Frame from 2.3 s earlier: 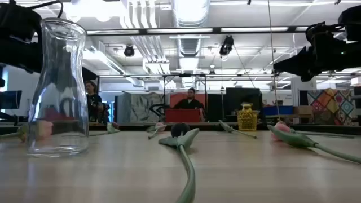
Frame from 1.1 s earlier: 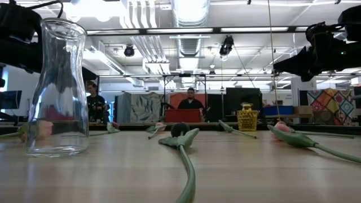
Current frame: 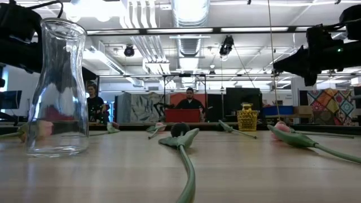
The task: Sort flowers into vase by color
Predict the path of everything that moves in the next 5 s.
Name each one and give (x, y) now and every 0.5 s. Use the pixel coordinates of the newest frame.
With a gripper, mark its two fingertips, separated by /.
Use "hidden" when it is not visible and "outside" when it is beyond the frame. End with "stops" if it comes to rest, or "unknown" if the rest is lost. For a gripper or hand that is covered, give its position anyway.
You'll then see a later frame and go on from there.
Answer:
pale pink tulip: (307, 132) (307, 132) (307, 132) (307, 132) (307, 132) (306, 131) (298, 124) (290, 117) (274, 99) (253, 73) (240, 62)
robot's right gripper: (273, 72)/(273, 72) (278, 70)/(278, 70) (275, 83)/(275, 83) (280, 100)/(280, 100) (285, 120)/(295, 120) (288, 129)/(295, 129) (288, 131)/(294, 130) (287, 128)/(287, 128) (264, 79)/(264, 79) (245, 39)/(245, 39) (237, 53)/(237, 53)

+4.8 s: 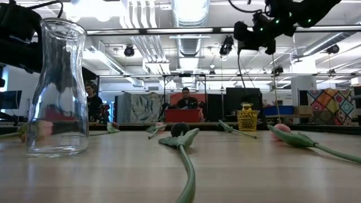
pale pink tulip: (240, 58) (240, 67) (241, 76) (240, 84) stops
small yellow glass vase: (247, 118) (247, 118) (247, 118) (248, 118) (255, 118) stops
dark purple tulip: (102, 131) (102, 131) (102, 131) (102, 131) (102, 131) (102, 131) (102, 131) (102, 131) (104, 130) (111, 130) (119, 129)
robot's left gripper: (95, 78)/(95, 78) (95, 78)/(95, 78) (95, 79)/(95, 78) (95, 78)/(95, 78) (95, 78)/(95, 78) (100, 61)/(100, 61) (103, 74)/(103, 74) (102, 104)/(102, 104) (103, 115)/(108, 114) (104, 131)/(115, 129) (112, 124)/(122, 121)
robot's right gripper: (238, 49)/(238, 49) (236, 60)/(236, 60) (237, 71)/(237, 71) (240, 80)/(241, 80) (241, 81)/(247, 82) (241, 67)/(244, 67) (241, 56)/(241, 56) (230, 29)/(230, 29) (231, 36)/(231, 36) stops

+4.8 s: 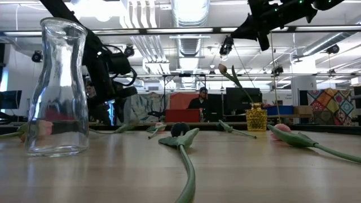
dark purple tulip: (117, 129) (124, 130) (124, 129) (130, 116) (130, 67) (93, 12) (66, 6) (58, 5) (96, 18) (89, 25) (83, 32)
robot's left gripper: (111, 124)/(121, 121) (118, 126)/(128, 123) (122, 135)/(131, 133) (132, 116)/(132, 116) (138, 66)/(138, 66) outside outside outside outside outside outside
robot's right gripper: (231, 36)/(231, 36) (231, 36)/(231, 36) (231, 36)/(231, 36) (231, 36)/(231, 36) (229, 33)/(229, 33) (225, 14)/(225, 14) (223, 6)/(223, 6) stops

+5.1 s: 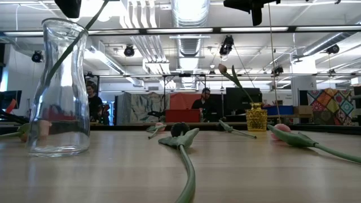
dark purple tulip: (82, 34) (74, 47) (72, 59) (72, 55) stops
pink tulip: (309, 143) (309, 143) (309, 143) (309, 143) (309, 143) (309, 143) (309, 143) (309, 143) (309, 143) (309, 145) (296, 148)
robot's left gripper: outside outside outside outside outside (135, 14)/(135, 14) (126, 47)/(126, 47) (129, 68)/(129, 68) stops
robot's right gripper: (223, 5)/(223, 5) (223, 5)/(223, 5) (223, 5)/(223, 5) (223, 5)/(223, 5) (228, 22)/(228, 22) (234, 38)/(234, 38) (242, 66)/(242, 66) (274, 57)/(278, 59) (282, 109)/(305, 111) (286, 148)/(305, 148) (235, 80)/(235, 80)

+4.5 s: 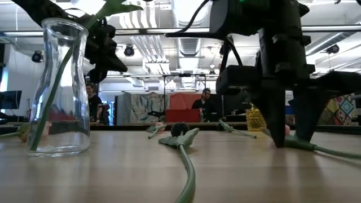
pink tulip: (309, 145) (296, 148) (282, 150) (282, 150) (284, 151) (251, 86) (241, 57) (245, 52) (245, 64) (244, 78) (243, 82)
robot's right gripper: (286, 148)/(305, 148) (235, 80)/(235, 80) (241, 59)/(241, 59) (253, 109)/(274, 113) (266, 144)/(281, 145) (236, 82)/(236, 82) (243, 35)/(243, 35) (241, 46)/(241, 46) (240, 58)/(241, 58) (240, 72)/(243, 72) (241, 69)/(249, 69)

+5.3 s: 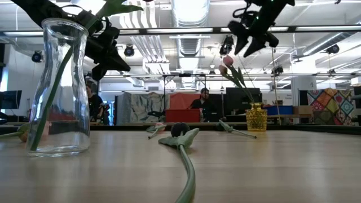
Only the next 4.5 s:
dark purple tulip: (233, 130) (233, 130) (233, 130) (227, 111) (212, 63) (197, 16) hidden (60, 6) (61, 13) (64, 23)
robot's left gripper: (129, 70)/(129, 70) (129, 70)/(129, 70) (129, 71)/(129, 71) (129, 71)/(129, 71) (129, 71)/(129, 71) (126, 70)/(126, 70) (120, 62)/(120, 62) (118, 53)/(118, 53) (116, 50)/(116, 50) (116, 50)/(116, 50)
robot's right gripper: (235, 55)/(243, 57) (226, 87)/(235, 90) (222, 120)/(234, 121) (228, 133)/(236, 132) (212, 99)/(213, 99) outside outside outside outside outside

